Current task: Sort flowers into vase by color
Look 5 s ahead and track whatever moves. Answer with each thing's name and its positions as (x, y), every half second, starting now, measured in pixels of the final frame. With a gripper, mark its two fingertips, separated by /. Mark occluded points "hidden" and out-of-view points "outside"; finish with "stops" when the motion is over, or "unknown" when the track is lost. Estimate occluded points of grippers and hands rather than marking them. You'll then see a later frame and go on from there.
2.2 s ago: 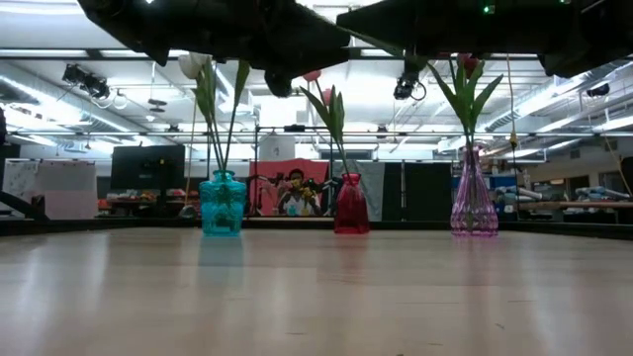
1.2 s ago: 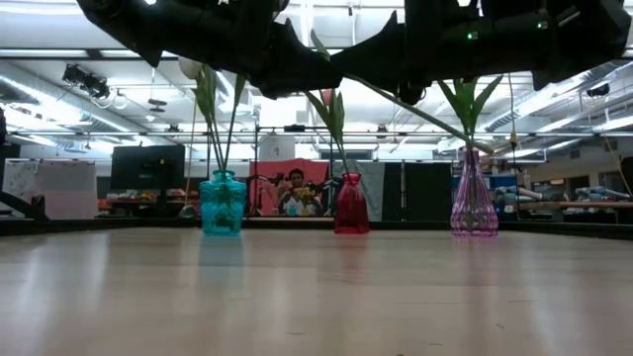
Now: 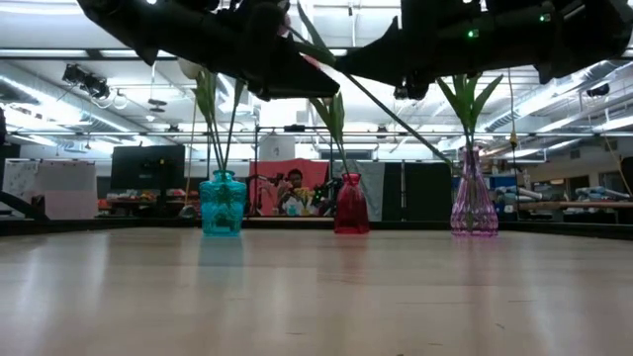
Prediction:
pink tulip with green stem: (354, 81) (354, 78) (354, 86) (354, 88) (354, 90) (353, 91) (351, 91) (341, 95) (333, 87) (352, 71) (375, 74)
robot's left gripper: (334, 92)/(338, 89) (341, 81)/(342, 74) (343, 73)/(344, 64) (343, 75)/(343, 67) (344, 71)/(344, 66) (344, 70)/(344, 67) (343, 71)/(344, 68) (343, 72)/(343, 71) (315, 69)/(315, 69) (358, 66)/(359, 65) (371, 83)/(372, 83)
robot's right gripper: (337, 65)/(338, 66) (333, 51)/(333, 51) (332, 60)/(332, 60) (332, 57)/(332, 57) (331, 55)/(331, 55) (331, 51)/(331, 52) (331, 48)/(332, 55) (331, 45)/(332, 52) (379, 38)/(379, 45) (430, 53)/(429, 58) (441, 29)/(443, 34)

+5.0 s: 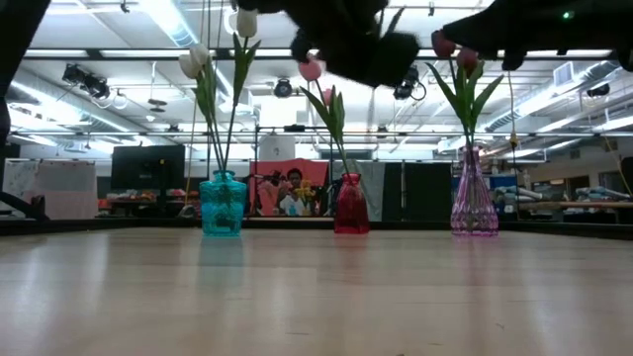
pink tulip with green stem: (375, 74) (369, 64) (361, 70) (353, 80) (349, 109) (354, 121) (361, 129) stops
robot's left gripper: (371, 83)/(372, 83) (369, 64)/(370, 64) (360, 62)/(360, 62) (353, 78)/(354, 78) (348, 103)/(348, 103) (359, 144)/(360, 144) (357, 141)/(366, 142) (349, 113)/(361, 115) (344, 48)/(356, 50) outside outside
robot's right gripper: (441, 29)/(443, 34) (434, 46)/(436, 50) (424, 71)/(426, 74) (421, 70)/(423, 72) (420, 69)/(422, 71) (420, 70)/(421, 72) (420, 70)/(421, 73) (426, 76)/(428, 77) (438, 69)/(440, 71) (443, 57)/(443, 60) (441, 72)/(442, 73)

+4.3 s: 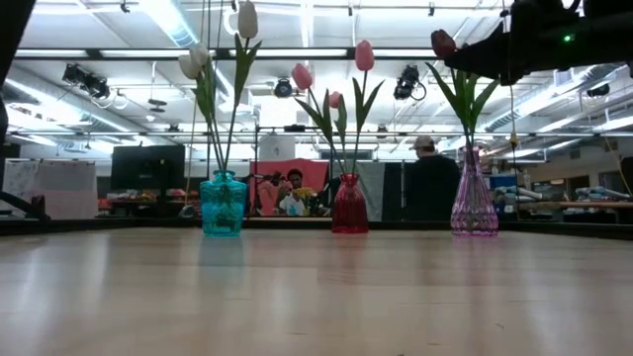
robot's left gripper: outside outside outside outside (153, 12)/(149, 9) (161, 20)/(161, 19) (180, 69)/(179, 69) stops
robot's right gripper: (443, 60)/(444, 62) (442, 60)/(442, 62) (448, 75)/(451, 76) (483, 47)/(485, 50) (489, 51)/(487, 56) (474, 104)/(474, 105) (474, 110)/(475, 112) stops

